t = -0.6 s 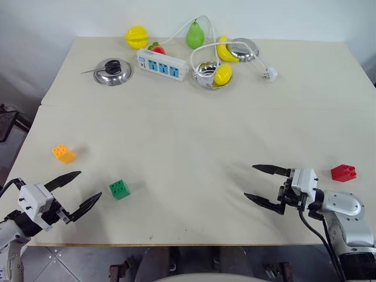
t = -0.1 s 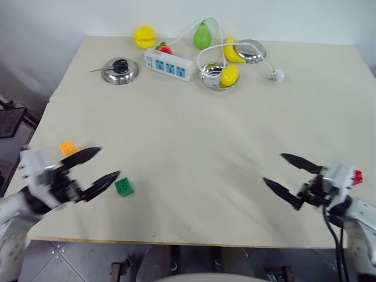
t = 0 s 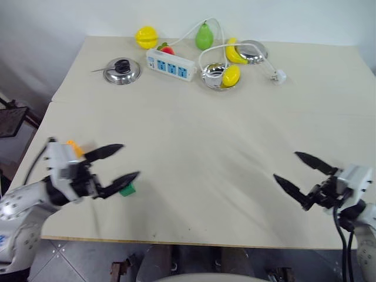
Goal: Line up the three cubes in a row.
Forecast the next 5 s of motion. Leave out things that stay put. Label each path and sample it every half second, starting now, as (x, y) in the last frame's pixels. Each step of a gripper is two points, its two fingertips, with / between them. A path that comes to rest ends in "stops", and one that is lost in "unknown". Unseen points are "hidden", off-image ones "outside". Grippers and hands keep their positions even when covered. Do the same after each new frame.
red cube: hidden hidden (350, 176) (350, 176) (294, 166) (252, 162) stops
green cube: (126, 187) (125, 188) (124, 189) (123, 189) (121, 190) (120, 189) (122, 188) (123, 187) (123, 186) (141, 172) (209, 160)
orange cube: (73, 149) (72, 150) (71, 151) (70, 152) (67, 153) (65, 153) (67, 152) (69, 151) (68, 151) (71, 149) (69, 151)
left gripper: (125, 145)/(140, 172) (146, 151)/(159, 179) (167, 157)/(177, 186) (174, 157)/(183, 186) (164, 157)/(173, 184) (158, 154)/(166, 183) (143, 159)/(154, 187) (120, 169)/(135, 194) (119, 171)/(133, 193) (142, 165)/(152, 179) (211, 153)/(215, 168)
right gripper: (294, 152)/(273, 174) (327, 153)/(304, 171) (360, 153)/(335, 169) (360, 163)/(340, 172) (293, 159)/(287, 171) (247, 153)/(250, 173) (246, 156)/(250, 181) (252, 160)/(252, 191) (263, 169)/(261, 202) (282, 173)/(276, 205) (303, 174)/(287, 203)

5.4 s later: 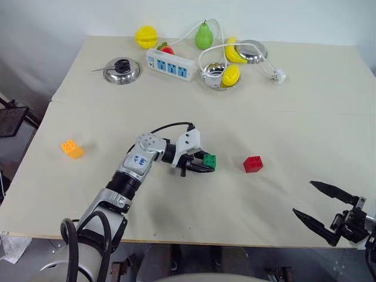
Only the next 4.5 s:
orange cube: (72, 149) (65, 153) (68, 151) (69, 151) (70, 150) (72, 147) (142, 143) (167, 157) stops
left gripper: (211, 156)/(214, 170) (182, 135)/(183, 164) (76, 158)/(101, 174) (34, 177)/(67, 174) (54, 152)/(81, 145) (63, 145)/(79, 142) (142, 136)/(147, 150) (168, 150)/(169, 163) (148, 149)/(152, 167) (122, 148)/(130, 171)
right gripper: (310, 182)/(293, 209) (273, 164)/(263, 196) (239, 154)/(235, 190) (232, 150)/(228, 183) (232, 152)/(228, 184) (233, 154)/(228, 186) (276, 168)/(265, 196) (283, 173)/(268, 201) (284, 169)/(272, 197) (284, 163)/(275, 192)

